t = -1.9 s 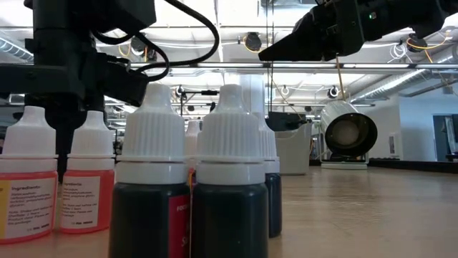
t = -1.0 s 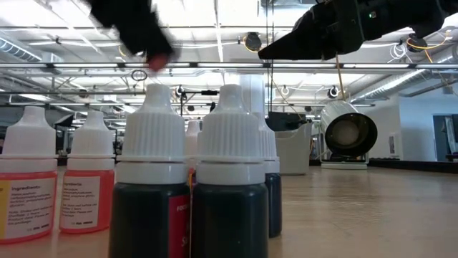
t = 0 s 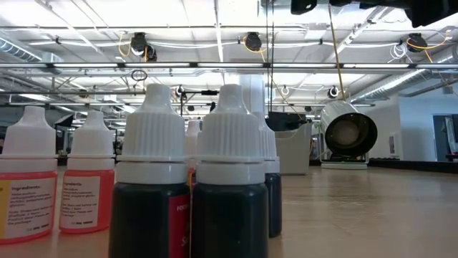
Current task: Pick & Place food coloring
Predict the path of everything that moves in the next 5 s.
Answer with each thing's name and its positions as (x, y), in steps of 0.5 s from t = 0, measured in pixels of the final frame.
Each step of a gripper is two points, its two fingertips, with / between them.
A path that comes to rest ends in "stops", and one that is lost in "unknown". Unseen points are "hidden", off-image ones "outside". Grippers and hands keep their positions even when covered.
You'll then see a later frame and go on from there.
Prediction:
robot's left gripper: outside outside outside outside outside outside outside outside (261, 10)/(249, 9) (271, 5)/outside (264, 12)/outside
robot's right gripper: outside outside outside outside outside outside outside (247, 41)/(246, 44) (255, 35)/(252, 39) (256, 41)/(253, 45) (252, 48)/(249, 52)

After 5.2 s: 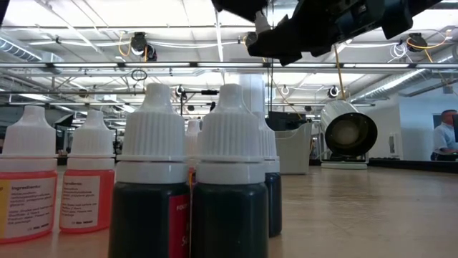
dark red food coloring bottle: (264, 32) (263, 39) (263, 42) (262, 42) (262, 43) (258, 47) (256, 57) (264, 80) (270, 115) hidden hidden
robot's left gripper: (265, 23)/(264, 10) (267, 36)/(266, 28) (267, 33)/(267, 32) (266, 34)/(266, 32) (265, 35)/(264, 34) (262, 39)/(262, 38) (256, 46)/(255, 46) (273, 63)/(274, 62) (274, 118)/(274, 119) (271, 145)/(272, 146) (272, 151)/(273, 152)
robot's right gripper: (251, 49)/(248, 52) (251, 56)/(249, 58) (251, 56)/(249, 59) (251, 56)/(248, 59) (252, 66)/(249, 70) (289, 107)/(286, 109) (325, 81)/(322, 83) outside outside stops

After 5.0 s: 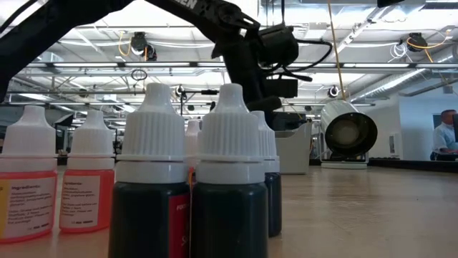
robot's left gripper: (272, 151)/(273, 152) (270, 151)/(271, 152) (273, 122)/(276, 124) (201, 4)/outside (131, 34)/(131, 34) (101, 5)/(101, 5) (112, 57)/(112, 57) (113, 60)/(113, 60) (113, 64)/(112, 63) (113, 67)/(111, 66) (112, 68)/(111, 67)
robot's right gripper: outside outside outside outside outside outside outside outside (201, 66)/(201, 66) (225, 100)/(199, 103) (226, 147)/(199, 145)

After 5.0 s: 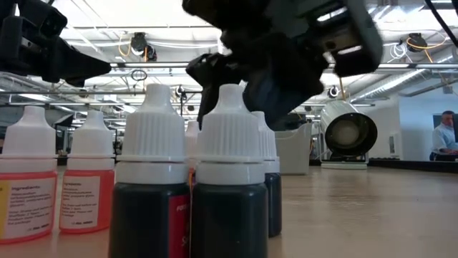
white-labeled food coloring bottle: hidden hidden hidden hidden (253, 61) (271, 117) hidden hidden hidden hidden hidden
robot's right gripper: (226, 147)/(199, 145) (223, 160)/(202, 158) (225, 162)/(214, 162) (233, 141)/(226, 141) (254, 55)/(252, 55) (273, 125)/(273, 124) (273, 137)/(274, 137) (273, 154)/(273, 153) (268, 119)/(270, 119) (261, 19)/(259, 25) outside

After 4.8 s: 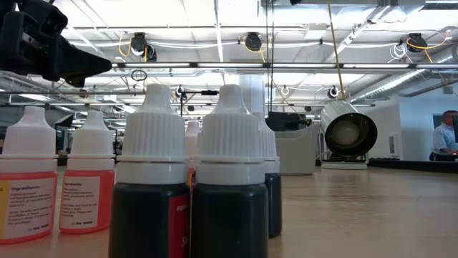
robot's left gripper: (113, 66)/(111, 65) (112, 70)/(111, 69) (109, 51)/(107, 48) (93, 26)/(92, 26) outside outside outside outside outside outside outside
robot's right gripper: outside (309, 9)/(309, 9) (350, 25)/(350, 25) (352, 24)/(352, 24) (355, 14)/(355, 14) (355, 17)/(355, 17) stops

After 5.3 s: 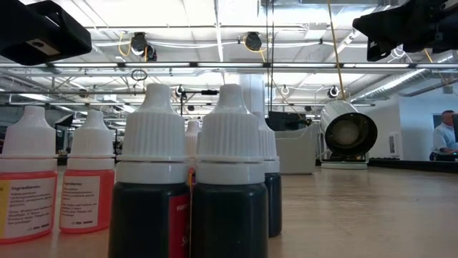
pink-red food coloring bottle: hidden hidden hidden hidden hidden hidden hidden hidden (227, 32) (270, 77) (282, 107)
robot's left gripper: outside outside outside outside outside outside outside (14, 91)/outside (246, 33)/(243, 31) (273, 87)/(271, 88) (284, 110)/(283, 111)

